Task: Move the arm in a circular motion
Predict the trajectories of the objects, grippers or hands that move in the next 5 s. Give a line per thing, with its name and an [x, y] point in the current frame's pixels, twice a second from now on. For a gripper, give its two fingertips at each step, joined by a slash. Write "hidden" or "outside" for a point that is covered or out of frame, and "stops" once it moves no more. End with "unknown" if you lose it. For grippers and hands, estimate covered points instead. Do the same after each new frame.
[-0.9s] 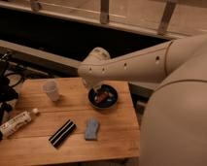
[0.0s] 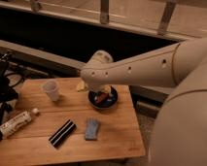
robot's right gripper: [80, 91]/[106, 91] [85, 85]/[97, 86] [83, 74]/[85, 74] [90, 72]/[91, 72] [96, 79]/[106, 81] [81, 81]/[102, 83] [69, 88]/[92, 89] [76, 95]/[100, 95] [85, 94]/[96, 95] [93, 96]/[95, 97] [93, 96]/[95, 97]

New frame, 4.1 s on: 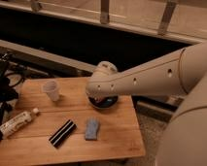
robot's right gripper: [87, 95]/[96, 96] [93, 96]/[95, 97] [93, 96]/[95, 97] [84, 96]/[98, 97] [90, 93]/[96, 94] [92, 92]/[98, 93] [91, 92]/[99, 93] [82, 91]/[104, 94] [81, 91]/[106, 94] [81, 91]/[106, 94] [81, 91]/[109, 93]

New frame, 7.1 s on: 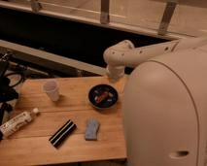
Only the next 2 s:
robot's right gripper: [108, 81]/[118, 83] [89, 85]/[113, 86] [82, 90]/[111, 90] [84, 89]/[113, 89] [85, 90]/[113, 90]

